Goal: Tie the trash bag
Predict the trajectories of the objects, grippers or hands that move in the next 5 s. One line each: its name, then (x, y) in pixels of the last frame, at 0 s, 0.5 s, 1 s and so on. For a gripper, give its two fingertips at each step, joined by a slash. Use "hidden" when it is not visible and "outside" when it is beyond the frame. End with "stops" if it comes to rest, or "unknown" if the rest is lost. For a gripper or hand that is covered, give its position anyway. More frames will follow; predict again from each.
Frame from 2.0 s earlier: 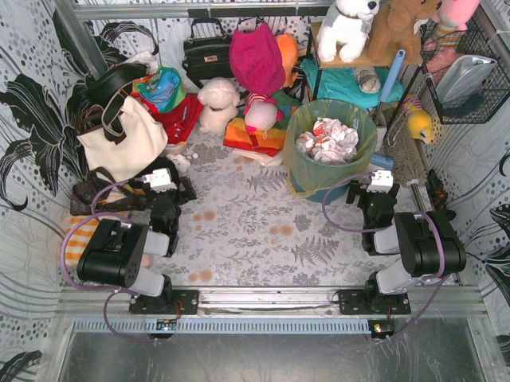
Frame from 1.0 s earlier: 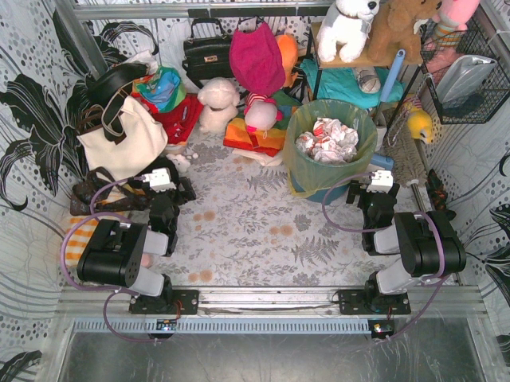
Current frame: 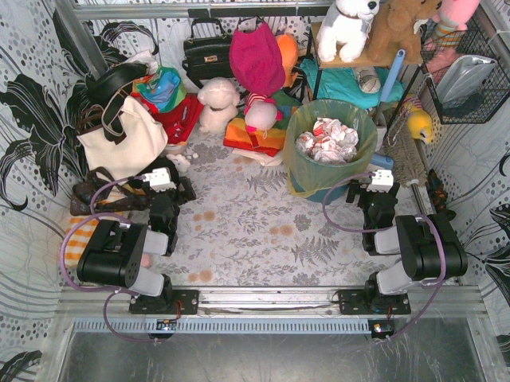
yellow translucent trash bag: (329, 146) (329, 146) (330, 146) (326, 146) (321, 145) (324, 147) (324, 147) (324, 147) (293, 172) (260, 192) (263, 181)
teal trash bin: (329, 150) (329, 151) (329, 151) (326, 151) (321, 150) (323, 151) (323, 151) (323, 151) (292, 174) (259, 195) (262, 185)
robot's left gripper: (161, 182)/(186, 177) (159, 173)/(185, 166) (157, 156)/(185, 148) (149, 155)/(180, 150) (147, 161)/(178, 156) (148, 163)/(178, 158) (147, 163)/(178, 157) (146, 163)/(177, 157) (143, 163)/(174, 156) stops
robot's right gripper: (354, 183)/(381, 184) (359, 176)/(387, 178) (366, 166)/(396, 169) (372, 152)/(404, 157) (369, 137)/(401, 142) (372, 130)/(405, 135) (363, 127)/(382, 129) (364, 130)/(366, 130) (357, 140)/(357, 140) (309, 173)/(309, 173) (306, 180)/(306, 180)

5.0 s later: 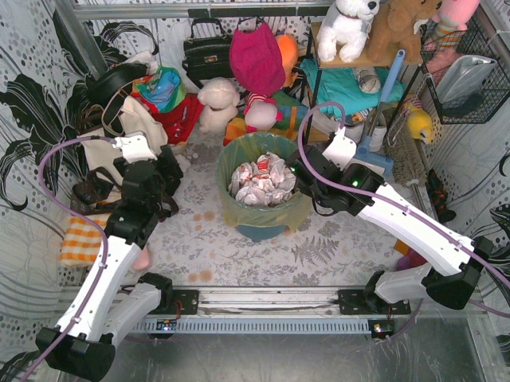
yellow translucent trash bag: (263, 181) (262, 182) (261, 184) (260, 189) (261, 191) stops
teal trash bin: (262, 185) (261, 186) (260, 188) (258, 193) (259, 195) stops
robot's left gripper: (141, 164)/(172, 156) (142, 164)/(172, 156) (142, 164)/(173, 156) (142, 164)/(173, 156) (142, 164)/(173, 156) (146, 167)/(176, 159) (174, 198)/(198, 187) (206, 237)/(221, 226) (217, 240)/(223, 229) (222, 235)/(226, 226) (225, 235)/(228, 229)
robot's right gripper: (306, 180)/(306, 180) (305, 181)/(306, 181) (304, 185)/(305, 185) (303, 187)/(304, 187) (303, 187)/(306, 188) (302, 166)/(318, 172) (340, 164)/(349, 168) (337, 178)/(343, 180) (335, 177)/(340, 179) stops

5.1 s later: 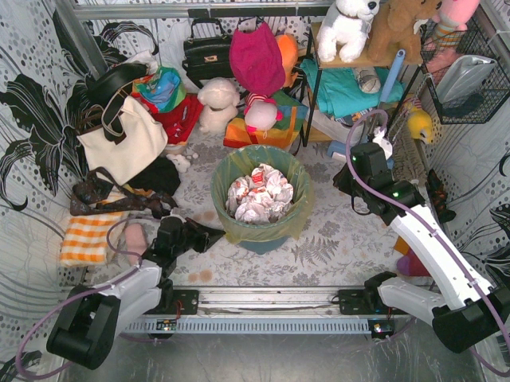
robot's left gripper: (225, 232)/(225, 232) (209, 223)/(209, 223) (211, 231)/(215, 227) (223, 235)/(231, 225) (226, 234)/(231, 227) (229, 233)/(229, 233) (208, 232)/(208, 232) (218, 235)/(224, 229) (227, 235)/(235, 227) (233, 235)/(236, 231) (223, 227)/(223, 227)

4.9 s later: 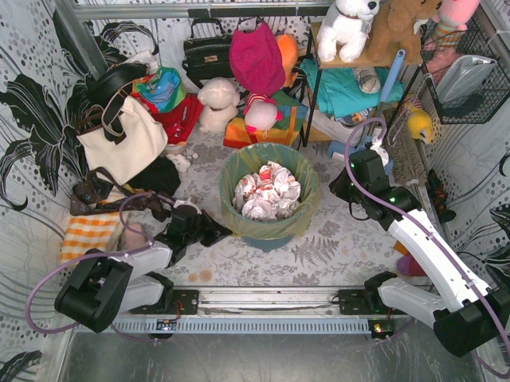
robot's left gripper: (232, 231)/(232, 231) (209, 232)/(209, 232) (206, 234)/(216, 227) (220, 221)/(232, 217) (220, 218)/(230, 215) (216, 223)/(219, 222) (226, 214)/(227, 213) (230, 214)/(231, 214) (230, 215)/(230, 215) stops
robot's right gripper: (331, 185)/(334, 186) (329, 184)/(332, 186) (329, 184)/(332, 186) (329, 184)/(332, 185) (330, 183)/(333, 185) (332, 183)/(335, 185) (320, 205)/(328, 210) (302, 212)/(309, 216) (303, 221)/(303, 221) (323, 221)/(323, 221) (309, 216)/(315, 220)

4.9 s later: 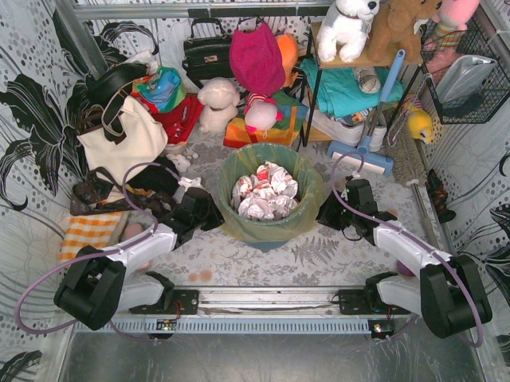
yellow translucent trash bag: (270, 193) (269, 193) (267, 193) (265, 195) (265, 196) (265, 188) (262, 186) (262, 188) (262, 194) (263, 199) (262, 201)
teal trash bin: (266, 196) (266, 196) (264, 196) (264, 196) (263, 200) (263, 202) (262, 203) (260, 204) (260, 206) (261, 211) (261, 214)
robot's left gripper: (226, 217)/(226, 217) (227, 215)/(227, 215) (227, 215)/(227, 215) (224, 217)/(225, 217) (209, 211)/(210, 211) (207, 185)/(207, 185) (217, 172)/(217, 172) (241, 179)/(241, 179) (231, 199)/(231, 199) (223, 208)/(223, 209) (210, 205)/(210, 205)
robot's right gripper: (312, 216)/(317, 219) (301, 218)/(307, 221) (298, 221)/(304, 226) (296, 229)/(296, 229) (313, 201)/(313, 201) (326, 178)/(326, 178) (313, 164)/(313, 164) (281, 176)/(281, 176) (297, 183)/(297, 183) (310, 189)/(310, 189) (319, 194)/(319, 194)

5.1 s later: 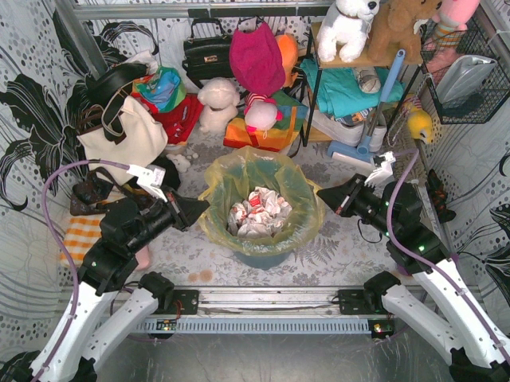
yellow translucent trash bag: (261, 201) (251, 202) (249, 202) (252, 203) (257, 203) (260, 203) (261, 199) (248, 195) (248, 199) (251, 198) (253, 197)
teal trash bin: (261, 214) (250, 216) stops
robot's left gripper: (210, 203)/(210, 203) (213, 181)/(213, 181) (224, 165)/(224, 165) (243, 167)/(243, 167) (256, 167)/(256, 167) (261, 159)/(261, 160) (247, 151)/(247, 151) (221, 154)/(222, 154) (232, 157)/(233, 157) (214, 175)/(218, 191) (226, 174)/(233, 190)
robot's right gripper: (317, 192)/(317, 192) (298, 159)/(298, 159) (307, 156)/(311, 157) (302, 203)/(310, 207) (296, 202)/(301, 206) (295, 207)/(295, 207) (312, 192)/(312, 192) (288, 139)/(288, 139) (276, 121)/(276, 121) (288, 165)/(289, 160) (280, 166)/(285, 162)

